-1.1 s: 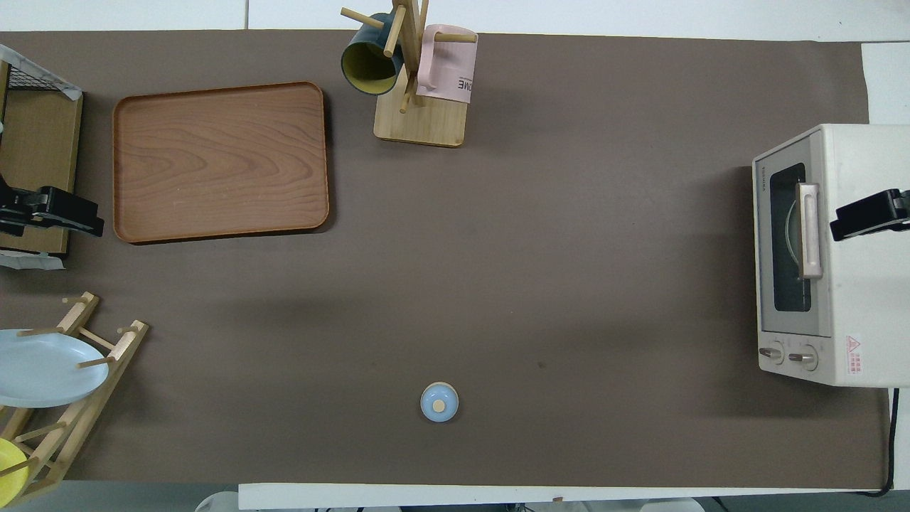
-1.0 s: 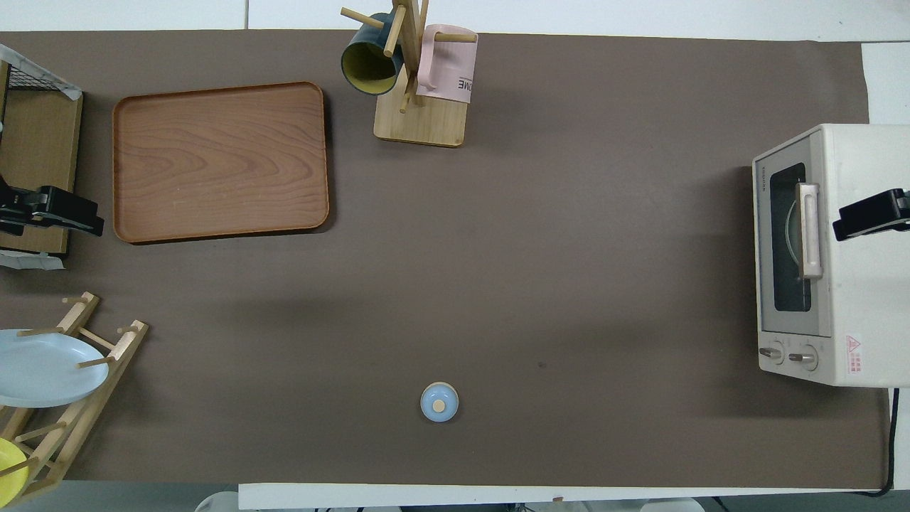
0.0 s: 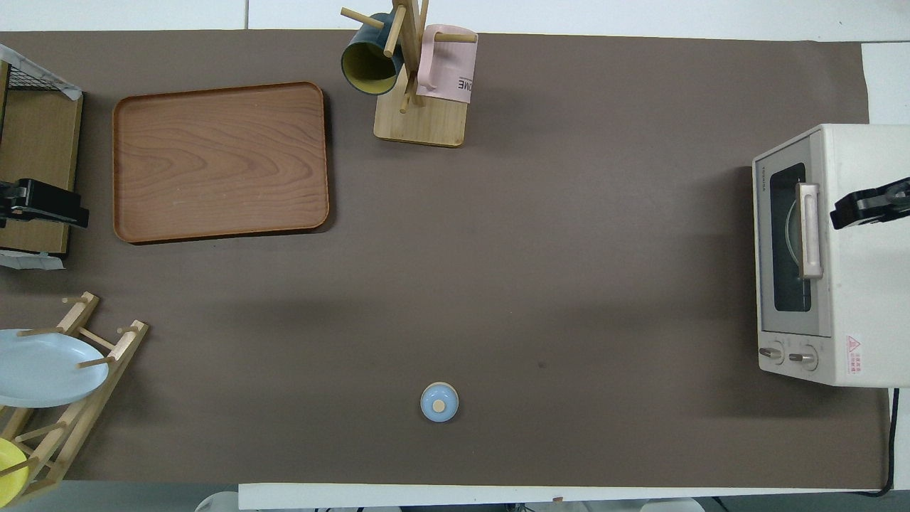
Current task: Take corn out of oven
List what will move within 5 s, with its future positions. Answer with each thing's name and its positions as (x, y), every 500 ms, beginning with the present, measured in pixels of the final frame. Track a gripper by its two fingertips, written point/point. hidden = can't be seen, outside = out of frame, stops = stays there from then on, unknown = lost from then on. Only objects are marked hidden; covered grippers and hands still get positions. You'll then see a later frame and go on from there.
toaster oven door with glass window: (791, 239) (791, 239) (791, 239) (785, 239) (734, 244) (712, 246) stops
pale green plate: hidden hidden hidden hidden (802, 242) hidden hidden hidden hidden hidden (402, 240)
yellow corn cob: hidden hidden hidden hidden (796, 243) hidden hidden hidden hidden hidden (424, 247)
robot's right gripper: (872, 213)/(838, 219) (813, 206)/(812, 206) (809, 213)/(808, 213) (792, 214)/(791, 214) (688, 202)/(687, 202) (678, 195)/(671, 196) (732, 206)/(701, 210) (737, 222)/(708, 224) (722, 220)/(718, 221) (549, 211)/(547, 211) (374, 225)/(372, 224)

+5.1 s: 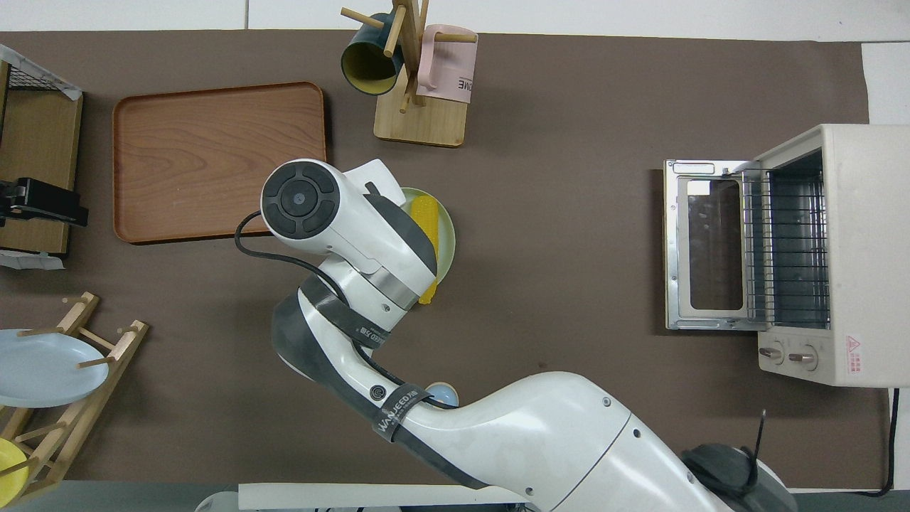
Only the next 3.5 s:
toaster oven door with glass window: (712, 246) (712, 246) (712, 246) (712, 246) (712, 246) (717, 244) (752, 241) (791, 239)
yellow corn cob: (424, 247) (380, 249) (384, 249) (384, 249) (388, 249) (288, 198) (243, 175) (209, 159)
robot's left gripper: (75, 215)/outside (76, 205)/outside (222, 194)/(159, 207) (377, 218)/(327, 232) (399, 230)/(363, 240) (319, 177)/(289, 183) (220, 139)/(182, 141) (105, 146)/(33, 158)
robot's right gripper: (359, 232)/(356, 231) (393, 191)/(360, 182) (607, 184)/(587, 183) (649, 227)/(645, 227) (662, 228)/(658, 229) (667, 226)/(664, 227) (756, 205)/(751, 207) (826, 206)/(807, 209)

